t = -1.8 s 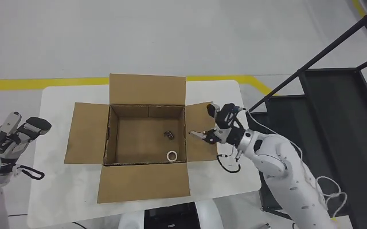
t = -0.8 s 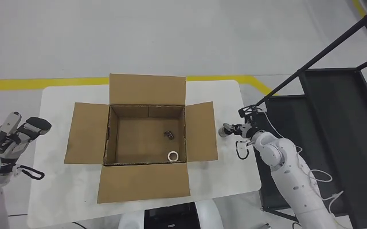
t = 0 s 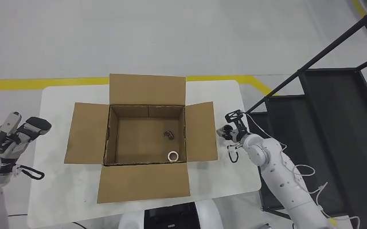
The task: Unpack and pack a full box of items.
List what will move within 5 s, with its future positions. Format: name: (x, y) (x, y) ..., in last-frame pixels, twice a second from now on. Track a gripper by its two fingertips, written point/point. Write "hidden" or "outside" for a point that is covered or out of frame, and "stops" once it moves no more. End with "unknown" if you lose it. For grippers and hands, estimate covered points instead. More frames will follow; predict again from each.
gray metal cylinder: (225, 131) (227, 131) (241, 109) hidden hidden hidden (157, 129) stops
robot's left gripper: (46, 117)/(14, 115) (46, 117)/(14, 115) (46, 117)/(14, 115) (46, 117)/(14, 115) (46, 117)/(14, 115) (46, 117)/(14, 115) (46, 117)/(14, 115) (46, 117)/(14, 115) (46, 117)/(14, 115) (24, 123)/(15, 112) (58, 116)/(61, 103)
robot's right gripper: (215, 133)/(238, 123) (222, 130)/(231, 126) (238, 110)/(250, 105) (184, 136)/(193, 123) (154, 135)/(161, 123) (152, 129)/(159, 119) (150, 135)/(159, 122) (145, 148)/(163, 119) (182, 162)/(188, 129) (226, 136)/(224, 118) (224, 135)/(225, 125)

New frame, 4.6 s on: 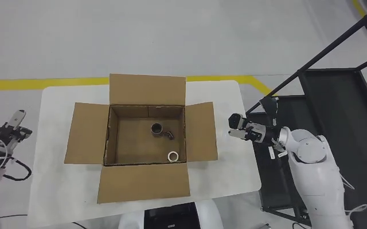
robot's left gripper: (25, 124)/(21, 112) (65, 114)/(67, 100) (77, 113)/(59, 98) (108, 117)/(100, 104) (119, 119)/(121, 107) (117, 122)/(122, 111) (104, 113)/(95, 103) (77, 113)/(60, 109) (77, 117)/(62, 112) (79, 119)/(67, 114) (81, 121)/(69, 117)
robot's right gripper: (230, 134)/(229, 119) (223, 135)/(224, 125) (211, 150)/(211, 133) (190, 172)/(189, 148) (170, 179)/(175, 153) (162, 177)/(170, 150) (183, 172)/(189, 144) (187, 200)/(193, 174) (189, 213)/(187, 181) (183, 210)/(176, 175) (167, 181)/(170, 153)

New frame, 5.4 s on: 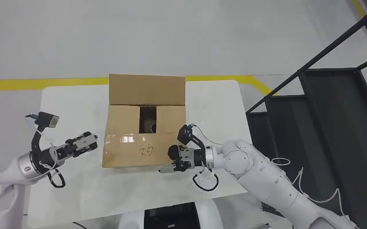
robot's left gripper: (98, 137)/(94, 138) (108, 133)/(116, 135) (107, 127)/(113, 133) (119, 145)/(129, 152) (116, 144)/(123, 150) (115, 145)/(121, 151) (115, 145)/(121, 151) (115, 145)/(121, 151) (117, 145)/(124, 150) (117, 140)/(122, 146) (116, 130)/(117, 138)
robot's right gripper: (160, 173)/(168, 149) (162, 167)/(168, 143) (163, 169)/(171, 143) (165, 165)/(174, 141) (169, 152)/(179, 130) (179, 97)/(195, 90) (171, 91)/(185, 90) (181, 95)/(183, 90) (184, 124)/(185, 110) (177, 141)/(179, 127) (173, 140)/(178, 128)

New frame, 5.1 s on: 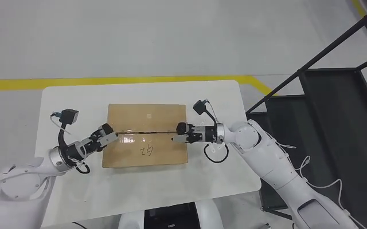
robot's left gripper: (115, 129)/(116, 136) (112, 126)/(118, 128) (113, 129)/(120, 130) stops
robot's right gripper: (173, 140)/(178, 129) (175, 141)/(180, 128) (188, 137)/(192, 122) (204, 142)/(210, 119) (206, 140)/(210, 117) (200, 144)/(204, 120) (203, 125)/(212, 102) (206, 123)/(216, 100) (204, 118)/(218, 99) (202, 115)/(214, 102) (202, 113)/(213, 102)

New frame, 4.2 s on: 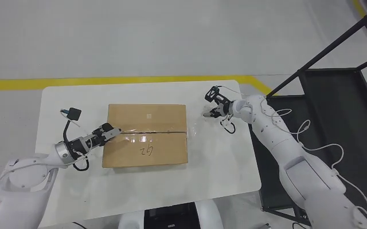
clear tape strip: (196, 124) (196, 123) (197, 122) (198, 118) (200, 113) (198, 115) (198, 117) (198, 117) (194, 123) (189, 132) (189, 132)
robot's right gripper: (203, 117)/(217, 100) (203, 113)/(213, 102) (203, 112)/(211, 103) (208, 107)/(208, 107) (211, 105)/(211, 105) (203, 109)/(203, 109) (204, 111)/(204, 111) (204, 111)/(204, 111) (204, 111)/(204, 111) (204, 115)/(205, 108) (208, 114)/(208, 113)

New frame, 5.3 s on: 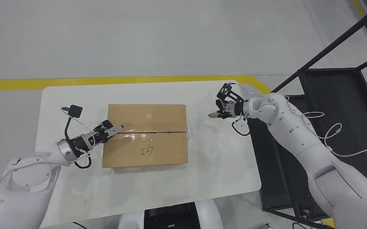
robot's right gripper: (208, 117)/(217, 104) (204, 121)/(213, 98) (204, 121)/(213, 98) (203, 123)/(213, 99) (187, 122)/(197, 96) (195, 126)/(204, 102) (190, 117)/(199, 92) (190, 122)/(199, 97) (202, 132)/(205, 105) (205, 133)/(207, 106) (200, 145)/(199, 117)

